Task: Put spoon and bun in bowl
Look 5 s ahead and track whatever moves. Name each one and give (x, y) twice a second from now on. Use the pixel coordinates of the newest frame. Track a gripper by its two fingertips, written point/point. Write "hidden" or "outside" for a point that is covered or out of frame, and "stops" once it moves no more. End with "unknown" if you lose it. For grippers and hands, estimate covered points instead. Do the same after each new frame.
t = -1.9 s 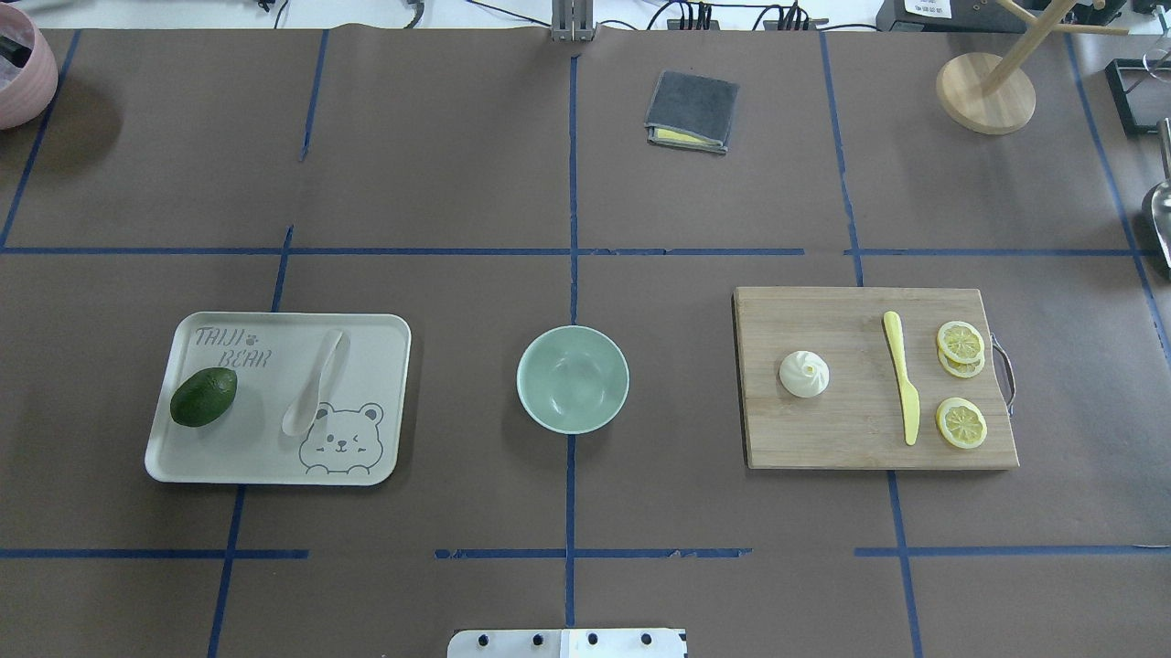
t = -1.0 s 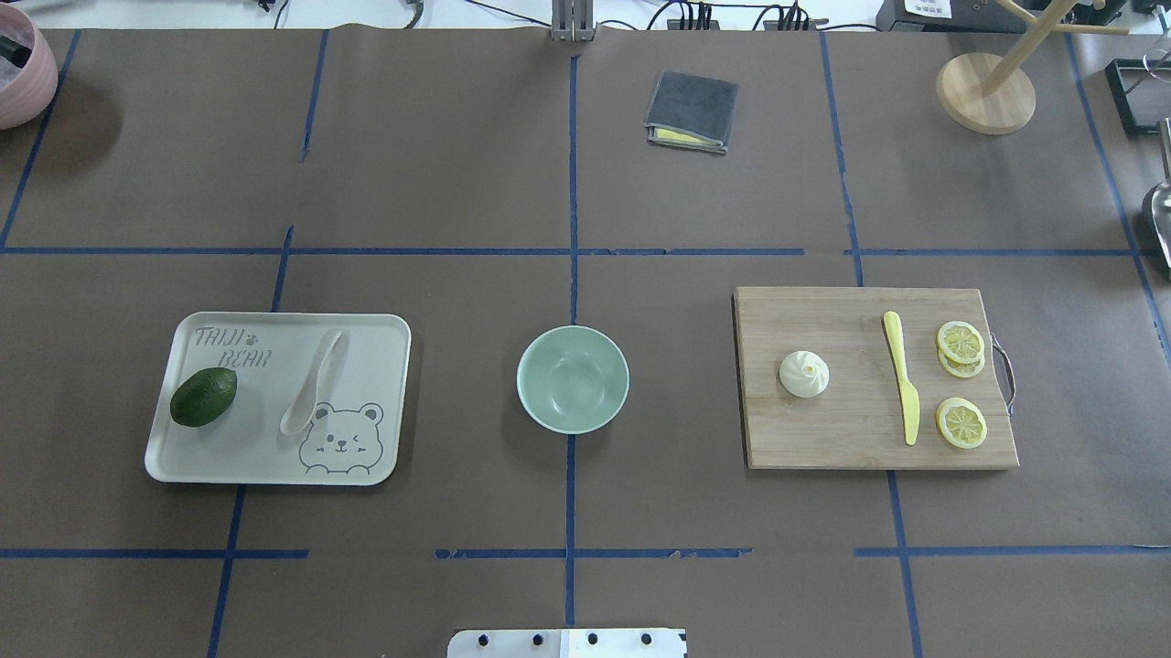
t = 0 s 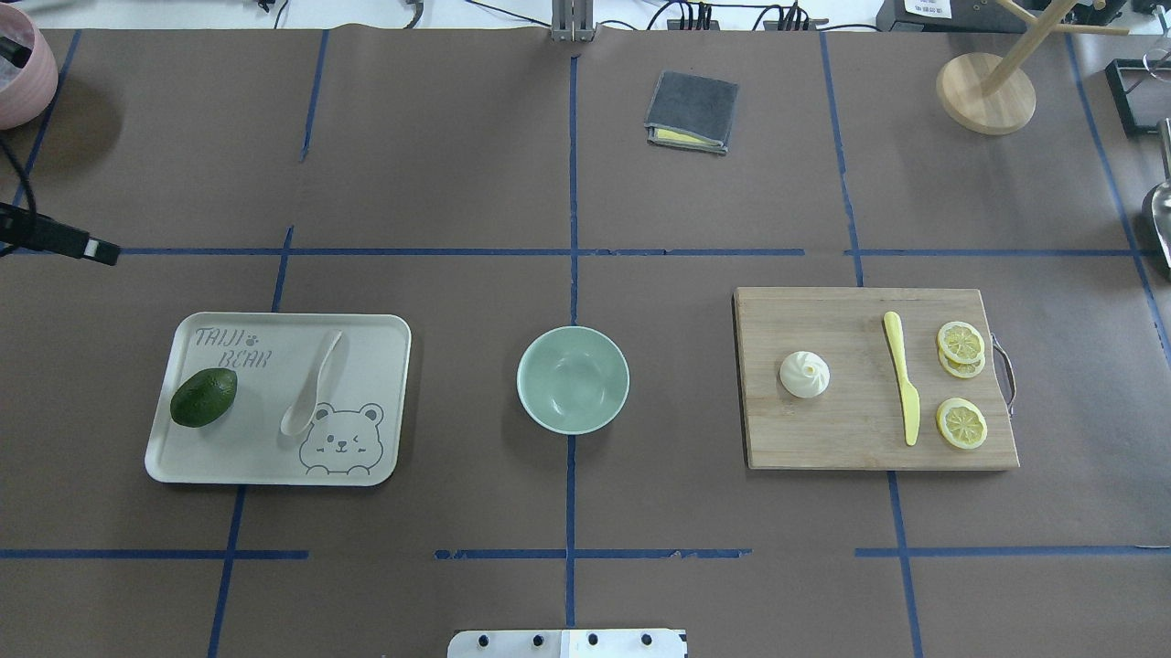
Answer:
white soup spoon: (311, 386) (311, 386) (311, 386) (311, 386) (311, 386) (342, 374) (379, 359) (471, 333) (544, 334) (573, 363) (574, 367)
robot's left gripper: (72, 245)/(120, 259) (255, 300)/(314, 311) (298, 349)/(350, 360) (300, 360)/(349, 373) (307, 363)/(346, 373) (323, 366)/(336, 370) (362, 349)/(373, 352) (494, 303)/(505, 303) (562, 309)/(574, 309) (561, 315)/(589, 315) (478, 291)/(532, 294)
robot's right gripper: outside outside outside outside outside outside outside (1169, 248)/outside (1154, 253)/outside (1141, 258)/outside (1033, 255)/(1084, 251)

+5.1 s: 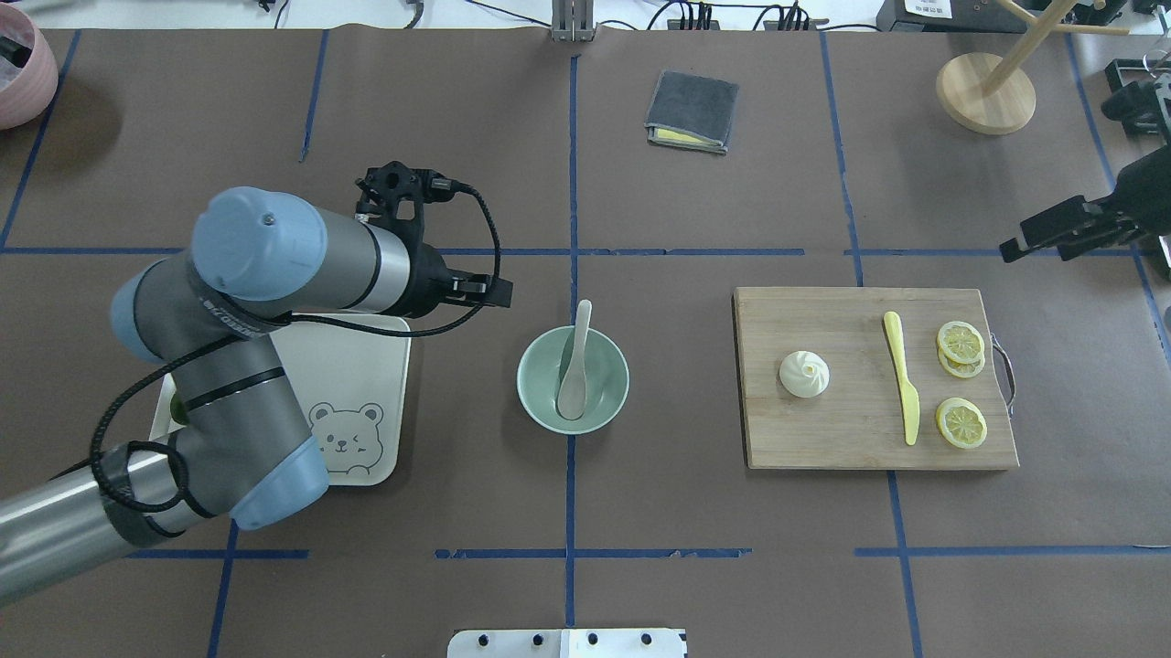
white steamed bun: (803, 373) (803, 373) (803, 373) (803, 373) (802, 373) (792, 374) (726, 351) (649, 367) (573, 386) (570, 387) (578, 406)
robot's left gripper: (452, 289)/(506, 295) (374, 269)/(429, 282) (366, 265)/(421, 278) (364, 265)/(420, 278) (363, 266)/(419, 279) (364, 265)/(420, 278) (353, 259)/(409, 272) (306, 267)/(363, 282) (306, 266)/(363, 281) (306, 266)/(363, 282) (250, 246)/(306, 269)
robot's right gripper: (996, 261)/(1049, 259) (821, 355)/(883, 356) (775, 392)/(837, 389) (781, 381)/(838, 379) (773, 375)/(824, 373) (770, 371)/(799, 369) (717, 346)/(737, 347) (588, 343)/(609, 349) (559, 368)/(590, 377) (546, 363)/(601, 379) (627, 302)/(692, 326)

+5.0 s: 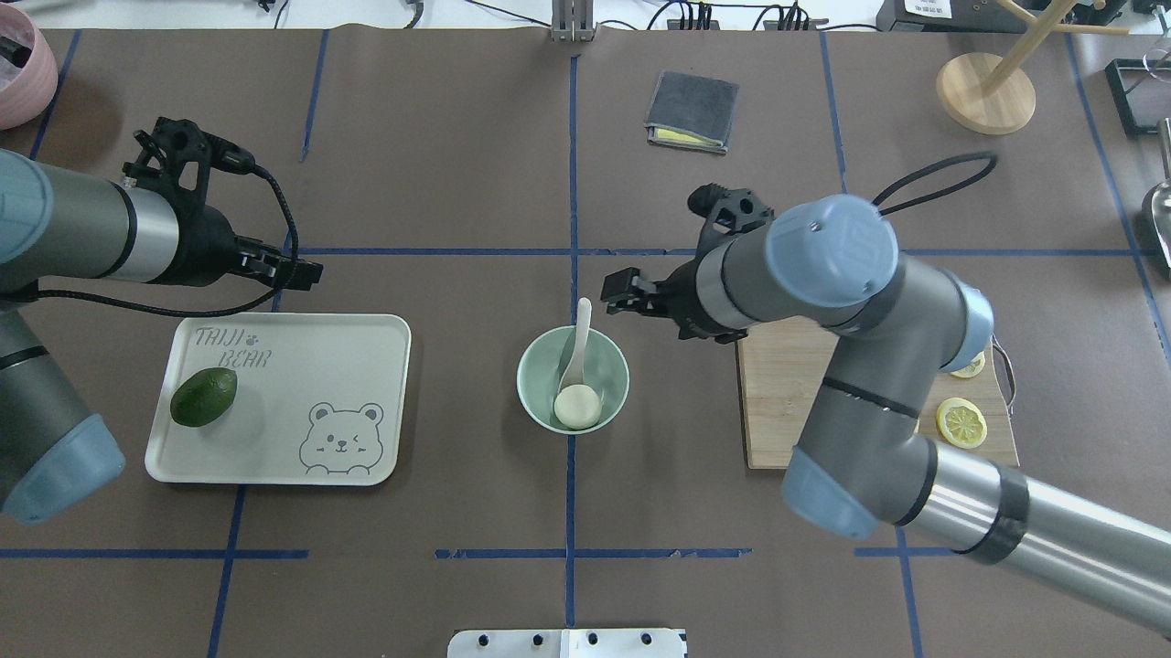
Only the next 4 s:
robot's left gripper: (259, 249)/(314, 272) (59, 183)/(113, 222) outside outside outside outside outside outside outside
robot's right gripper: (613, 308)/(678, 331) (860, 252)/(923, 261) (1092, 233)/(1157, 224) outside outside outside outside stops

